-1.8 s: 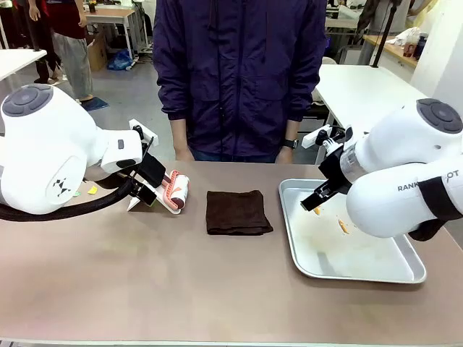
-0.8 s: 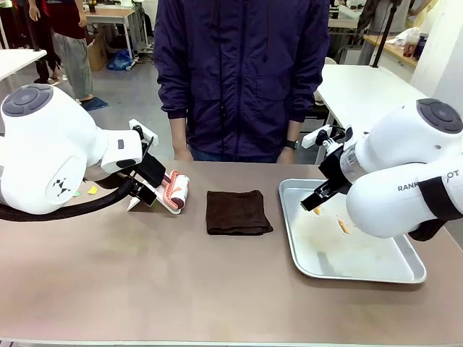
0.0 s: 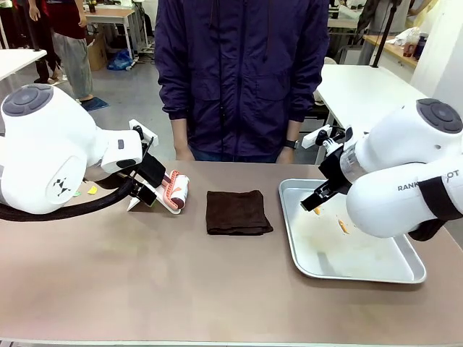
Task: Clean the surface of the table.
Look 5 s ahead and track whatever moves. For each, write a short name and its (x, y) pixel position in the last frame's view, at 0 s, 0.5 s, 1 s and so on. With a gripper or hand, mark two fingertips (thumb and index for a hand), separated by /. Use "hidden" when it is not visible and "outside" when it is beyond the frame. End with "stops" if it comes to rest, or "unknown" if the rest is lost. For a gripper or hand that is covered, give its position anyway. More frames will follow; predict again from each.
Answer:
robot's left gripper: (151, 204)/(125, 188) (134, 216)/(101, 208) (126, 167)/(99, 180) (23, 133)/(16, 162) outside outside outside (21, 115)/(11, 144) (109, 124)/(90, 140) (142, 151)/(118, 161) (142, 156)/(116, 166)
robot's right gripper: (327, 189)/(303, 206) (335, 209)/(308, 215) (341, 196)/(321, 179) (408, 172)/(404, 140) outside (460, 198)/outside (461, 198)/outside (408, 167)/(390, 144) (324, 175)/(296, 166) (288, 207)/(256, 205) (288, 207)/(256, 204)

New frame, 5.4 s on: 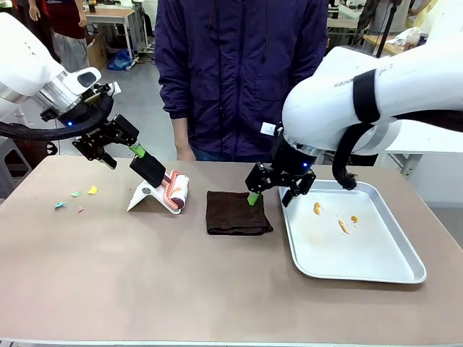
pink lint roller with black handle: (162, 181) (162, 181) (162, 181) (162, 181) (162, 181) (162, 181) (162, 181) (163, 180) (163, 176) (158, 157) (115, 148)
dark brown cloth: (237, 213) (237, 213) (237, 213) (237, 213) (237, 213) (237, 213) (236, 213) (235, 213) (235, 213) (237, 204) (266, 192)
robot's left gripper: (142, 157)/(117, 167) (149, 161)/(125, 173) (157, 161)/(133, 174) (162, 161)/(138, 174) (160, 163)/(136, 176) (158, 167)/(138, 177) (153, 170)/(142, 176) (151, 171)/(146, 174) (151, 168)/(146, 171) (145, 152)/(141, 155) (101, 129)/(99, 135)
robot's right gripper: (282, 205)/(250, 202) (270, 208)/(240, 205) (267, 210)/(237, 208) (265, 211)/(235, 207) (265, 211)/(235, 207) (261, 213)/(238, 210) (252, 214)/(246, 213) (249, 213)/(245, 213) (248, 213)/(245, 213) (240, 198)/(238, 197) (251, 156)/(250, 154)

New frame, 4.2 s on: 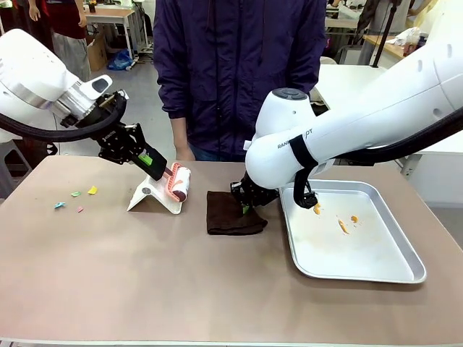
pink lint roller with black handle: (163, 173) (154, 146) (89, 150) (42, 147) (7, 141) (0, 142) stops
dark brown cloth: (235, 213) (239, 198) (285, 187) (343, 186) (409, 190) (422, 192) stops
human hand on the left: (195, 163)/(189, 171) (195, 163)/(189, 171) (196, 162)/(189, 170) (195, 161)/(189, 169) (194, 161)/(188, 168) (194, 161)/(188, 168) (195, 161)/(188, 168) (194, 160)/(187, 164) (135, 139)/(109, 137) (127, 145)/(96, 145) (128, 146)/(97, 146)
robot's left gripper: (150, 164)/(146, 166) (135, 141)/(131, 145) (67, 133)/(68, 139) outside outside outside stops
robot's right gripper: (247, 211)/(244, 211) (237, 181)/(235, 179) (279, 157)/(278, 154) (380, 154)/(382, 151) (433, 169)/(435, 165) stops

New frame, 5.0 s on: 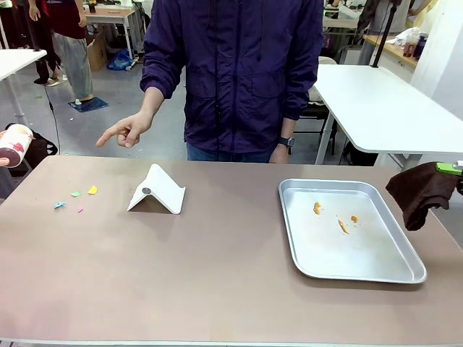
pink lint roller with black handle: (0, 143) (5, 171) (15, 189) (22, 199) (29, 201) (44, 198) (60, 196) (76, 192) (79, 184) (47, 166) (11, 169)
blue paper scrap: (59, 205) (59, 205) (59, 205) (59, 205) (64, 204) (75, 200) (87, 197) hidden hidden (67, 151) hidden
green paper scrap: (76, 194) (76, 194) (76, 194) (76, 194) (76, 194) hidden hidden (100, 175) (100, 170) (71, 145) hidden
pink paper scrap: (80, 210) (80, 210) (80, 210) (80, 210) (80, 210) hidden hidden (105, 189) (104, 183) hidden hidden
human hand on the left: (128, 146)/(97, 146) (129, 147)/(98, 147) (130, 148)/(99, 148) (130, 148)/(100, 150) (139, 150)/(113, 152) (162, 151)/(146, 155) (186, 153)/(179, 158) (182, 160)/(178, 166) (172, 169)/(167, 177) (176, 168)/(170, 176) (197, 164)/(191, 172)
human hand on the right: (270, 165)/(275, 173) (269, 165)/(274, 173) (269, 165)/(274, 173) (268, 165)/(273, 173) (267, 165)/(273, 173) (266, 165)/(272, 173) (265, 165)/(271, 173) (265, 164)/(270, 172) (267, 168)/(271, 176) (268, 169)/(273, 177) (279, 167)/(284, 175)
robot's left gripper: outside outside outside outside outside (17, 200)/(14, 205) (38, 200)/(35, 205) (56, 196)/(53, 201) (63, 191)/(60, 196) (18, 158)/(18, 165) outside

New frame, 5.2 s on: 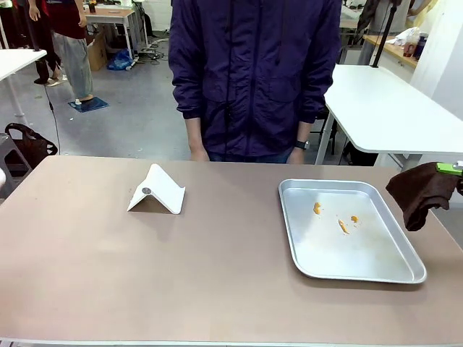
pink lint roller with black handle: (0, 178) (0, 190) stops
dark brown cloth: (422, 192) (422, 192) (422, 192) (422, 192) (407, 200) (393, 208) (379, 215) (370, 220) (362, 220) (347, 218) (326, 215)
human hand on the left: (209, 163)/(203, 171) (207, 162)/(200, 170) (199, 163)/(192, 171) stops
robot's right gripper: (434, 172)/(436, 169) (434, 172)/(436, 169) (434, 172)/(436, 169) (434, 172)/(436, 169) (432, 178)/(433, 174) (401, 196)/(400, 194) (382, 198)/(380, 197) (361, 209)/(359, 208) (348, 217)/(346, 216) (332, 215)/(330, 214) (310, 211)/(308, 210)

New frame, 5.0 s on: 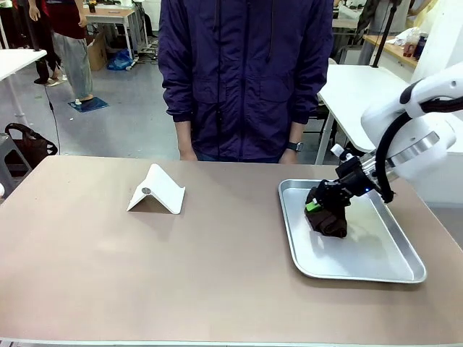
dark brown cloth: (326, 215) (321, 217) (321, 220) (339, 219) (354, 212) (364, 198) (375, 183) (428, 186) (448, 194) (452, 198) (453, 199)
robot's right gripper: (310, 211)/(308, 210) (298, 214)/(297, 213) (308, 224)/(307, 223) (326, 221)/(324, 220) (346, 218)/(344, 217) (344, 195)/(343, 193) (371, 163)/(372, 160) (450, 161)/(452, 157) outside stops

